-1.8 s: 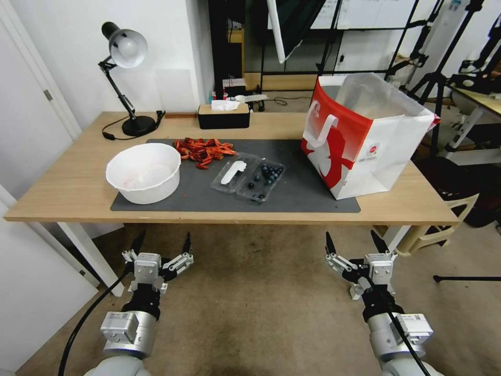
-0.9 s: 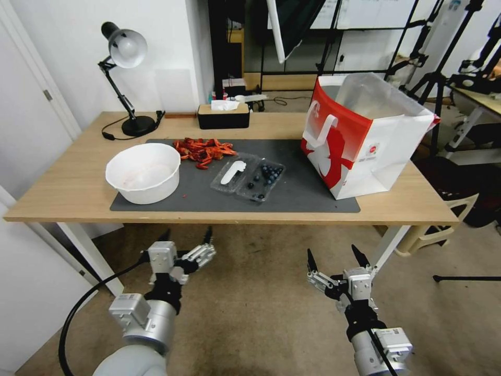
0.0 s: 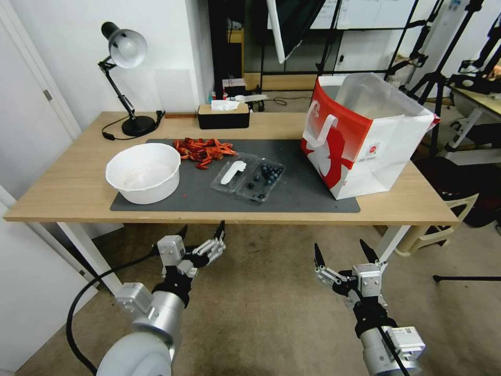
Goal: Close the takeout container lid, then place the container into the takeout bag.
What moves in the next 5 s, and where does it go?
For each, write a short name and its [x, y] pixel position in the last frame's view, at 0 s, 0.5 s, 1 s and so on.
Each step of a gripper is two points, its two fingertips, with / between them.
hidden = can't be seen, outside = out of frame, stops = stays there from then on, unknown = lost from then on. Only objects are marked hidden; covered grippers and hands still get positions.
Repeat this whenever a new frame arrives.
clear plastic container of blueberries: [248, 177] [248, 177] [248, 177] [248, 177] [248, 177] [248, 177] [249, 177] [251, 177] [254, 177] [258, 178] [261, 179]
robot's left gripper: [189, 226]/[223, 221] [216, 207]/[236, 191] [227, 199]/[244, 179] [232, 192]/[249, 171] [234, 197]/[251, 177] [231, 198]/[248, 178] [233, 195]/[249, 175] [241, 191]/[255, 170] [248, 190]/[262, 168] [257, 192]/[273, 170] [268, 194]/[284, 172]
robot's right gripper: [359, 241]/[316, 245] [354, 242]/[312, 247] [350, 248]/[309, 254] [350, 252]/[310, 256] [349, 254]/[309, 259] [347, 256]/[307, 262] [347, 258]/[307, 263] [347, 259]/[307, 265] stops

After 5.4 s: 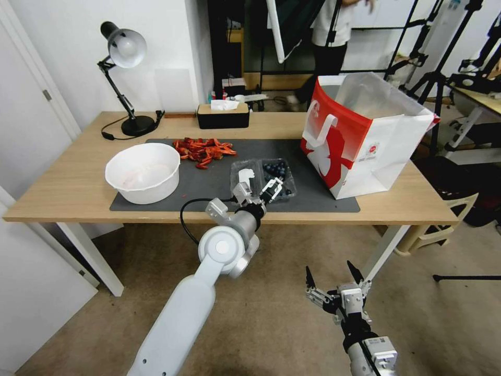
robot's left gripper: [268, 199]/[285, 177] [265, 208]/[282, 186] [264, 210]/[282, 189] [251, 223]/[270, 202] [200, 229]/[228, 221] [173, 241]/[208, 243] [174, 244]/[209, 246] [183, 242]/[216, 240] [219, 224]/[240, 204] [252, 218]/[270, 195] [257, 215]/[274, 193]
robot's right gripper: [346, 262]/[307, 268] [345, 262]/[306, 268] [345, 262]/[305, 268] [344, 261]/[304, 266] [345, 252]/[305, 257] [346, 244]/[306, 251] [344, 244]/[304, 251] [344, 243]/[304, 250] [338, 244]/[300, 250] [339, 245]/[300, 252] [339, 248]/[300, 254]

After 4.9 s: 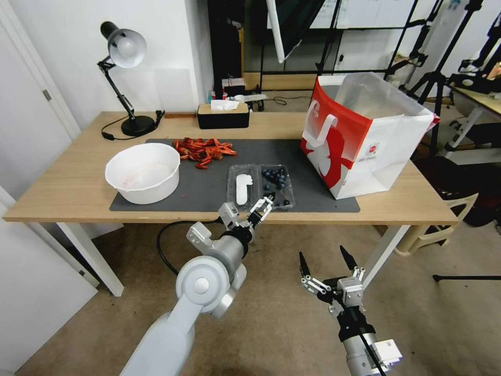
clear plastic container of blueberries: [261, 187] [261, 187] [260, 187] [261, 185] [262, 183] [264, 181] [270, 181] [274, 181] [277, 181] stops
robot's left gripper: [258, 217]/[275, 194] [253, 215]/[271, 193] [253, 212]/[270, 190] [252, 210]/[269, 188] [248, 199]/[271, 184] [244, 186]/[275, 182] [252, 178]/[282, 175] [269, 178]/[298, 176] [282, 184]/[306, 175] [283, 190]/[302, 177] [288, 189]/[295, 185]

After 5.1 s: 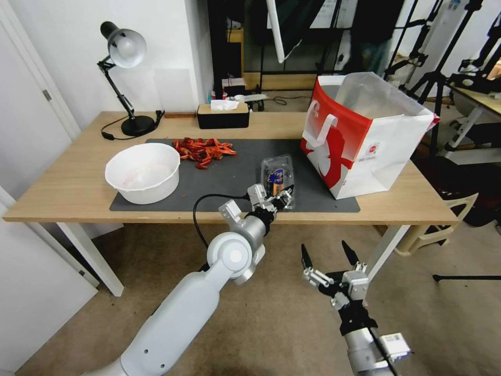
robot's left gripper: [288, 189]/[293, 186] [288, 189]/[288, 189] [290, 191]/[290, 191] [289, 192]/[289, 192] [286, 193]/[286, 192] [283, 192]/[283, 192] [280, 193]/[280, 192] [278, 193]/[278, 193] [278, 193]/[278, 193] [276, 193]/[276, 193] [255, 187]/[255, 186]
robot's right gripper: [341, 242]/[303, 246] [348, 216]/[323, 206] [343, 203]/[328, 186] [334, 188]/[319, 171] [325, 174]/[311, 157] [312, 182]/[295, 166] [297, 183]/[277, 168] [290, 184]/[268, 170] [285, 186]/[269, 176] [281, 184]/[277, 182] [279, 176]/[277, 174]

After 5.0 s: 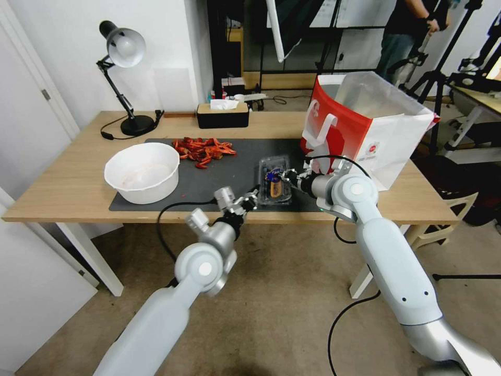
clear plastic container of blueberries: [275, 181] [271, 168] [276, 148] [311, 84] [364, 63] [384, 79] [368, 102] hidden hidden hidden hidden
robot's left gripper: [255, 187]/[255, 186] [216, 203]/[223, 202] [181, 221]/[208, 221] [173, 233]/[205, 232] [173, 235]/[204, 234] [176, 232]/[207, 231] [177, 229]/[209, 228] [180, 227]/[212, 226] [182, 226]/[213, 225] [182, 222]/[213, 222] [180, 226]/[211, 226]
robot's right gripper: [279, 176]/[277, 174] [273, 163]/[271, 160] [277, 153]/[275, 150] [318, 77]/[316, 74] [396, 30]/[393, 27] [400, 75]/[393, 73] [395, 102]/[374, 90] [399, 76]/[368, 65] [377, 101]/[341, 104] [369, 165]/[333, 168] [365, 211]/[328, 212]

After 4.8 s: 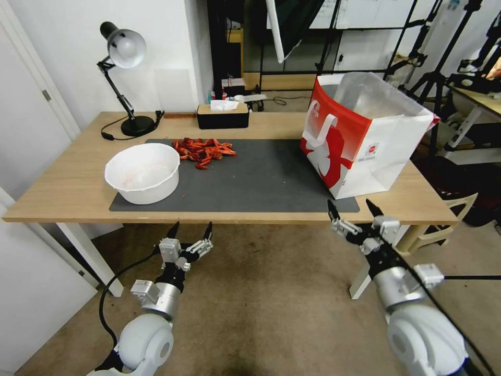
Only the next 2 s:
robot's right gripper: [366, 198]/[329, 200] [362, 222]/[326, 221] [357, 229]/[322, 226] stops

